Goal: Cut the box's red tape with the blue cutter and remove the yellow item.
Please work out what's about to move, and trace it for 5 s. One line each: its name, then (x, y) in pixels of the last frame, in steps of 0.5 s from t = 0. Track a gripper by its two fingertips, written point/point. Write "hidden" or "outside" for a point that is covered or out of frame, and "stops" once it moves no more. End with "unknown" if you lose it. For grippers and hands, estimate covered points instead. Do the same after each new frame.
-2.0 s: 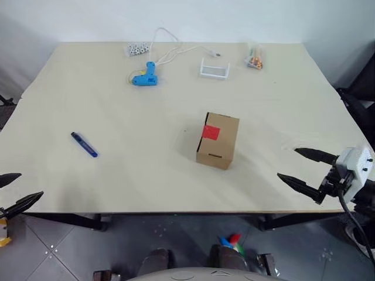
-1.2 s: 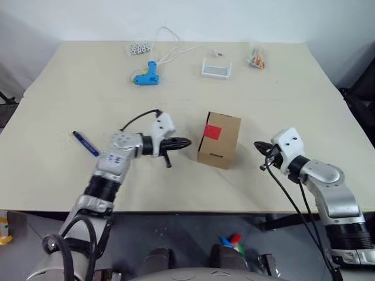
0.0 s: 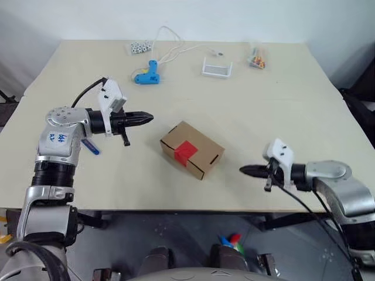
cardboard box with red tape: (192, 150) (195, 149) (195, 154) (197, 153) (195, 152) (192, 152) (199, 152) (197, 153) (202, 153) stops
left gripper: (154, 117)/(154, 118) (167, 146)/(167, 148) (164, 158)/(164, 160) (159, 138)/(159, 139) (174, 165)/(174, 166) (110, 161)/(115, 168) (32, 195)/(37, 199) (78, 149)/(104, 139) (82, 144)/(106, 139) (90, 145)/(110, 139) (96, 146)/(106, 143)
right gripper: (240, 169)/(240, 170) (224, 150)/(224, 152) (220, 143)/(220, 144) (224, 153)/(224, 155) (210, 141)/(210, 142) (243, 135)/(239, 143) (260, 126)/(252, 155) (261, 129)/(257, 163) (256, 133)/(250, 166) (256, 128)/(249, 162) (256, 124)/(249, 159)

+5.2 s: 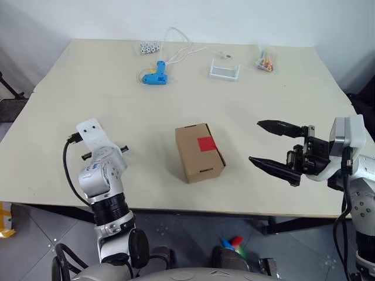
blue cutter: hidden hidden (87, 137) (87, 137) (88, 137) (135, 168) (184, 188) (195, 189) (195, 188) (195, 189) (194, 185)
left gripper: (98, 146)/(105, 144) (93, 146)/(99, 144) (87, 146)/(93, 145) (87, 145)/(93, 143) (87, 144)/(93, 142) (122, 171)/(124, 174) (170, 184)/(169, 189) (182, 186)/(180, 190) (182, 187)/(181, 190) (182, 187)/(181, 191) (179, 181)/(178, 186)
right gripper: (257, 123)/(248, 157) (259, 121)/(250, 155) (262, 118)/(251, 152) (262, 118)/(251, 151) (261, 122)/(251, 154) (262, 157)/(258, 192) (234, 190)/(232, 209) (215, 188)/(214, 193) (208, 188)/(207, 190) (200, 191)/(200, 194) (214, 190)/(212, 196)

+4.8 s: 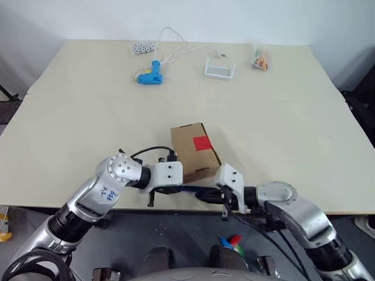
blue cutter: (196, 189) (190, 179) (203, 171) (206, 171) (213, 170) (247, 169) (288, 162) (249, 136) (232, 128) (229, 132) (226, 136)
left gripper: (182, 187)/(181, 191) (175, 172)/(174, 179) (190, 165)/(189, 173) (192, 164)/(190, 172) (187, 163)/(185, 170) (154, 164)/(154, 170) (136, 159)/(136, 160) (180, 142)/(180, 144) (193, 139)/(193, 141) stops
right gripper: (196, 193)/(195, 196) (243, 186)/(237, 196) (205, 169)/(203, 172) (207, 169)/(205, 172) (216, 169)/(214, 172) (254, 170)/(252, 173) (299, 164)/(297, 167) (253, 136)/(250, 139) (234, 128)/(231, 132) (231, 132)/(229, 136) (227, 136)/(225, 140)

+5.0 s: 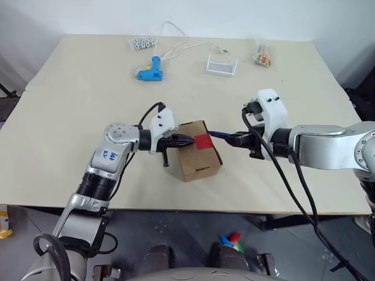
cardboard box with red tape: (196, 151) (196, 151) (195, 151) (196, 151) (196, 152) (196, 152) (195, 151) (194, 152) (191, 156) (187, 160) (186, 162)
blue cutter: (226, 136) (224, 138) (222, 143) (225, 150) (234, 160) (245, 151) (270, 151) (284, 151) stops
left gripper: (195, 139)/(195, 142) (195, 138)/(195, 141) (196, 137)/(196, 140) (198, 138)/(198, 140) (199, 138)/(199, 140) (194, 139)/(194, 142) (170, 148)/(170, 150) (155, 156)/(155, 158) (150, 159)/(150, 161) (146, 163)/(146, 165) (158, 156)/(158, 158)
right gripper: (227, 136)/(225, 140) (224, 139)/(222, 143) (223, 146)/(220, 149) (228, 157)/(224, 160) (238, 168)/(234, 172) (252, 158)/(248, 163) (278, 156)/(271, 164) (279, 149)/(272, 158) (259, 156)/(253, 163) (238, 162)/(234, 167) (222, 158)/(214, 164)

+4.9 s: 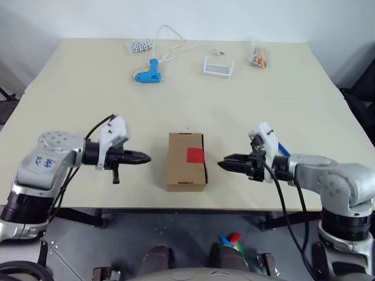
blue cutter: (285, 152) (278, 149) (279, 149) (278, 149) (279, 150) (279, 151) (277, 151) hidden (278, 152) stops
left gripper: (151, 158)/(151, 160) (190, 149)/(190, 151) (188, 150)/(188, 152) (188, 150)/(188, 152) (187, 151)/(187, 153) (186, 151)/(186, 153) (184, 153)/(184, 154) (182, 154)/(182, 156) stops
right gripper: (224, 158)/(217, 163) (214, 157)/(199, 164) (215, 159)/(200, 165) (213, 153)/(198, 159) (215, 149)/(199, 156) (219, 150)/(202, 159) (223, 157)/(207, 168) (239, 150)/(223, 161) (222, 158)/(217, 162) (203, 164)/(201, 166) (202, 165)/(200, 167)

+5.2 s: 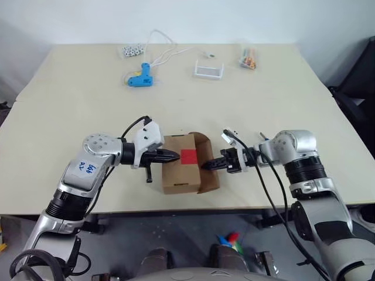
cardboard box with red tape: (190, 163) (241, 153) (246, 149) (243, 150) (249, 149) (251, 149) (257, 148) (259, 148) (261, 147) (260, 146) (258, 146)
blue cutter: (278, 152) (287, 155) (289, 155) (287, 154) (290, 155) (292, 156) (297, 157) (295, 156) (294, 156) stops
left gripper: (180, 156)/(180, 157) (222, 153)/(222, 155) (216, 156)/(216, 158) (205, 157)/(205, 159) (214, 157)/(214, 159) (230, 155)/(230, 156) (231, 164)/(231, 166) (226, 159)/(226, 161) (227, 156)/(227, 157) (236, 142)/(236, 144) (261, 146)/(261, 149)
right gripper: (203, 165)/(201, 167) (254, 149)/(253, 152) (256, 140)/(255, 142) (257, 141)/(255, 143) (262, 138)/(261, 140) (261, 138)/(260, 140) (264, 136)/(262, 139) (267, 136)/(266, 139) (268, 136)/(267, 139) (265, 134)/(264, 137) (263, 133)/(262, 136)

